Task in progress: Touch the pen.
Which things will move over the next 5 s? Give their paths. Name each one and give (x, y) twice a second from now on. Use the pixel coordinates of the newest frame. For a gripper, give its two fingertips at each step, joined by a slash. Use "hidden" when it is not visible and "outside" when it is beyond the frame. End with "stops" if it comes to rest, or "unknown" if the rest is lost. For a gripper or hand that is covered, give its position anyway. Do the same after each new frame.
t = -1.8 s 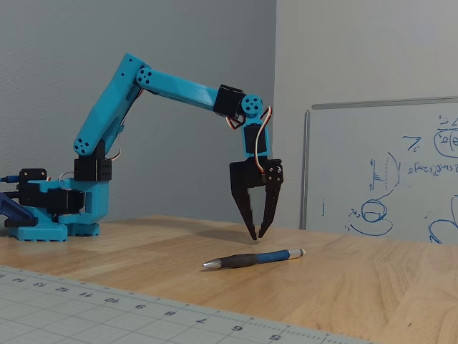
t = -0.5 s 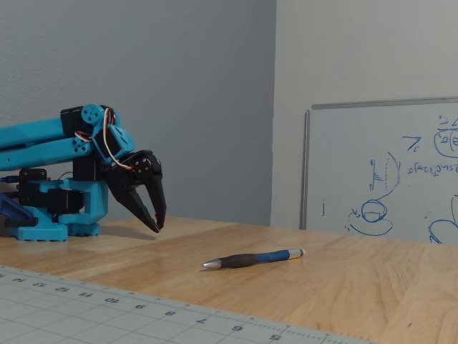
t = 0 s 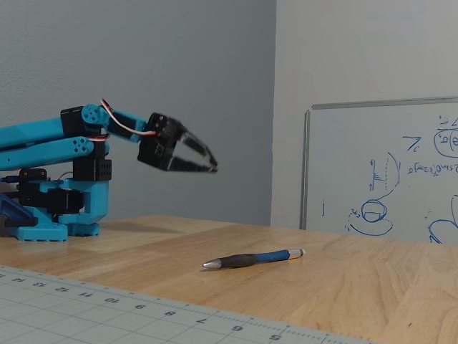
black robot gripper: (215, 171)/(217, 166) (218, 51)/(214, 47) (252, 89)/(250, 84) (287, 126)/(287, 121) (320, 162)/(321, 157) (345, 193)/(345, 187) (366, 201)/(366, 194) (344, 200)/(345, 194) (275, 199)/(279, 194) (240, 218)/(244, 213) (235, 250)/(239, 247)

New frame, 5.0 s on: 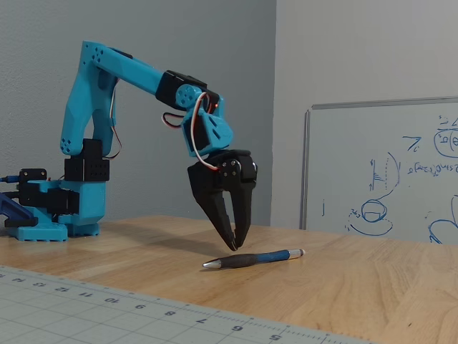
blue and black pen: (253, 259) (253, 259) (253, 259) (253, 259) (253, 259) (253, 259) (253, 259) (253, 259) (253, 259) (253, 259) (264, 260)
black robot gripper: (235, 250)/(239, 247) (252, 222)/(256, 217) (267, 216)/(271, 211) (258, 214)/(262, 209) (237, 220)/(241, 215) (233, 223)/(237, 219) (239, 232)/(243, 227) (238, 245)/(242, 241) (235, 255)/(240, 251) stops

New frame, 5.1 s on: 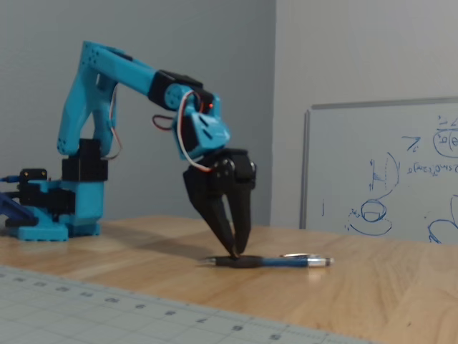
blue and black pen: (267, 261) (240, 272) (240, 272) (240, 272) (240, 272) (240, 272) (255, 272) (268, 271) (269, 271) stops
black robot gripper: (235, 257)/(240, 253) (233, 261)/(238, 257) (225, 251)/(230, 247) (243, 241)/(248, 236) (244, 253)/(249, 248) (244, 257)/(249, 253) (244, 259)/(249, 255) (244, 261)/(249, 257) (243, 262)/(248, 258) (241, 262)/(246, 259) (239, 266)/(245, 263)

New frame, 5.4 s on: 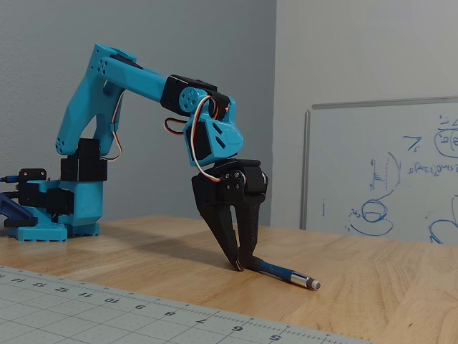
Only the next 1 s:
black robot gripper: (239, 271)/(245, 267) (245, 252)/(250, 247) (252, 250)/(256, 246)

